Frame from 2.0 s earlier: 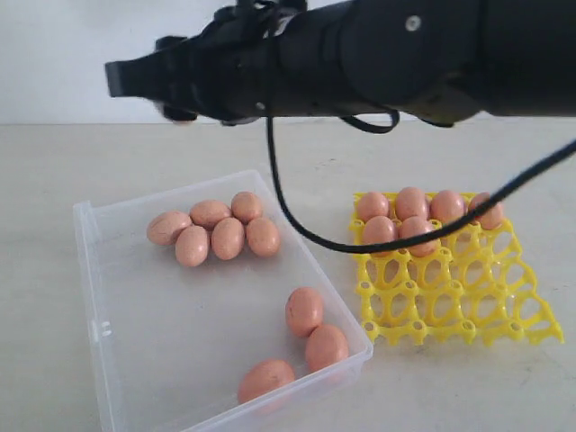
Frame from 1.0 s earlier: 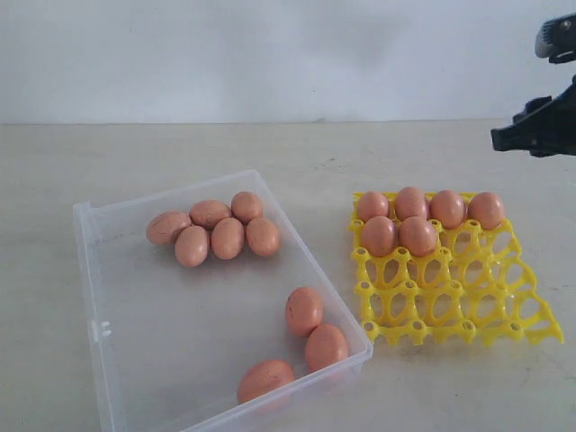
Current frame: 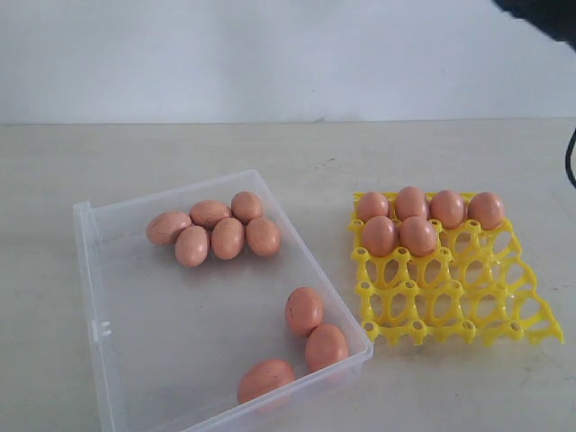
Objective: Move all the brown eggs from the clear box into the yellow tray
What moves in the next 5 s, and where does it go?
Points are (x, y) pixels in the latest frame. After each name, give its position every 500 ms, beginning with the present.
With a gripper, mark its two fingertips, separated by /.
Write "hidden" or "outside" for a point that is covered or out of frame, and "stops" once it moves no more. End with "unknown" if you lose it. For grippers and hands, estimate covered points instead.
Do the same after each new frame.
brown egg: hidden hidden (455, 214) (462, 224) (460, 211) (461, 212) (457, 236) stops
robot's right gripper: outside (404, 164)/(430, 156) (430, 199)/(459, 194) (443, 231)/(473, 222) (441, 215)/(471, 206) (442, 217)/(472, 208) (441, 224)/(476, 213) (472, 83)/(476, 83) (346, 92)/(346, 91) (383, 149)/(383, 149) (372, 302)/(372, 302)

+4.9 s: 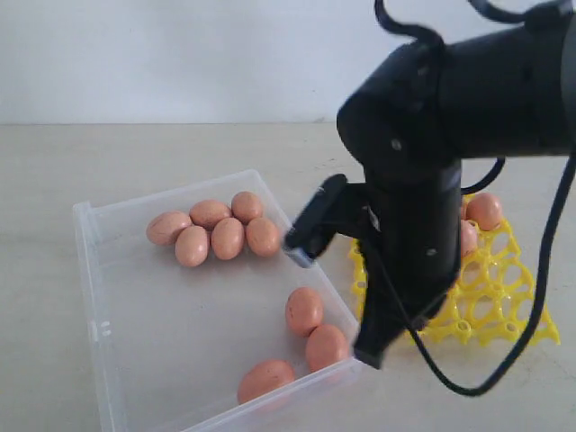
brown egg: (228, 239) (228, 239) (229, 247) (235, 257) (244, 268) (216, 233) (226, 196) (363, 155) (539, 161) (504, 190) (485, 213)
brown egg: (192, 246) (192, 246) (193, 245) (189, 247) (200, 255) (201, 247) (224, 241) (233, 239) stops
brown egg: (168, 228) (168, 228) (168, 228) (176, 226) (178, 226) (178, 231) (180, 231) (183, 226) stops
robot's right gripper: (427, 315)/(427, 315) (226, 205)/(229, 203) (195, 225)/(227, 216) (215, 254)/(248, 244) (225, 268)/(255, 256) (170, 212)/(203, 198) (185, 201)/(218, 185) (367, 149)/(404, 136) (539, 178)/outside (516, 200)/(557, 199) (463, 206)/(495, 199)

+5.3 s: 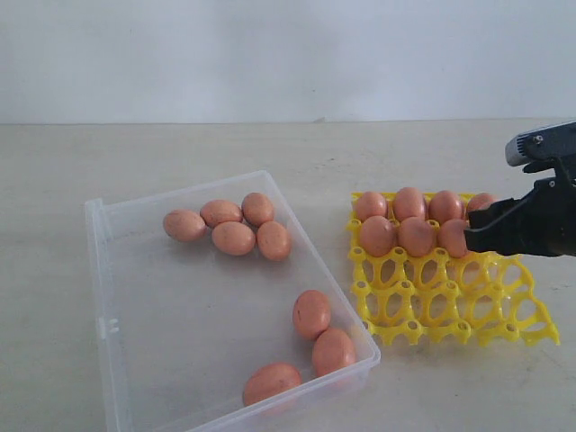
brown egg: (489, 222) (490, 224) (491, 219) (491, 219) (491, 231) stops
robot's right gripper: (474, 221)/(507, 212) (470, 227)/(501, 214) (473, 219)/(504, 206) (473, 220)/(505, 207) (467, 225)/(514, 207) (526, 110)/(529, 111) outside (332, 80)/(333, 80) (162, 243)/(163, 242) (257, 113)/(257, 113) (334, 194)/(334, 194)

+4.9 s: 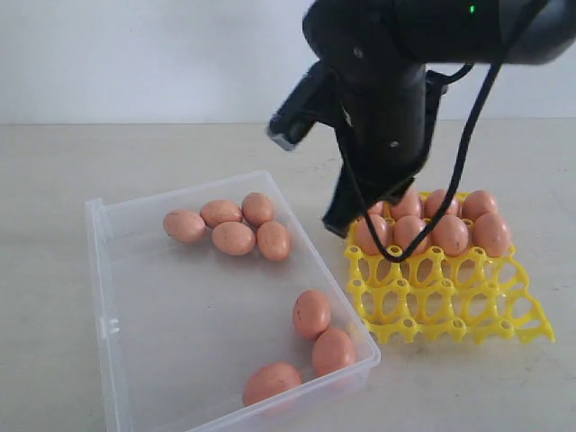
brown egg: (233, 239) (233, 239) (233, 239) hidden (303, 222) (421, 217) (390, 230) hidden hidden hidden hidden
brown egg: (184, 225) (184, 225) (184, 227) (175, 230) (190, 226) (209, 223) (217, 219) (221, 214) stops
brown egg: (220, 214) (220, 214) (219, 214) (209, 217) hidden (233, 241) stops
robot's right gripper: (397, 190)/(397, 190) (206, 238)/(222, 202) (228, 251)/(236, 215) (226, 251)/(234, 223) (282, 202)/(316, 187) (396, 270)/(433, 254) (342, 243)/(374, 223) (349, 265)/(381, 249) (355, 262)/(388, 247) (353, 265)/(392, 247) (351, 268)/(394, 248)

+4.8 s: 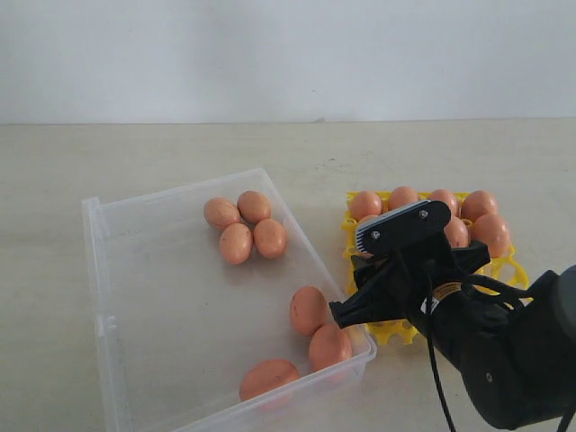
robot's right gripper: (353, 265)/(392, 247) (348, 269)/(397, 245) (339, 230)/(392, 205) (378, 132)/(400, 126) (302, 236)/(303, 235) (267, 303)/(267, 302) (165, 190)/(214, 181) (178, 213)/(215, 190) (191, 230)/(222, 203) (198, 230)/(219, 209) (177, 218)/(203, 199)

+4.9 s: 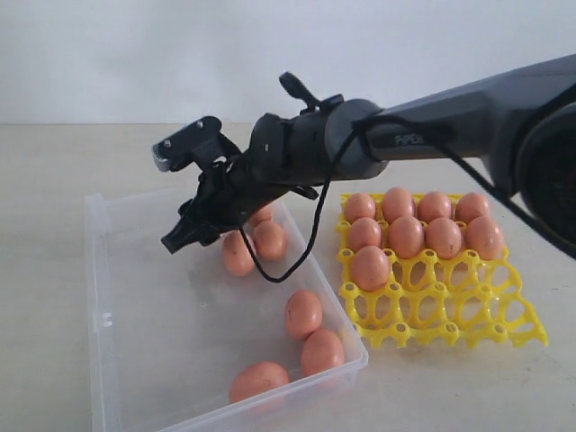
brown egg: hidden (463, 179) (432, 220) (429, 253) (419, 260) (413, 240) (411, 170) (427, 192) (425, 269) (420, 278) (416, 269)
robot's right gripper: (187, 231)/(212, 212) (229, 176)/(268, 169) (406, 220)/(447, 218) (410, 256)/(447, 247) (395, 268)/(427, 251) (392, 270)/(424, 253) (383, 163)/(422, 150) (401, 185)/(439, 181) (402, 268)/(439, 259) (393, 281)/(427, 265) (399, 254)/(434, 238)

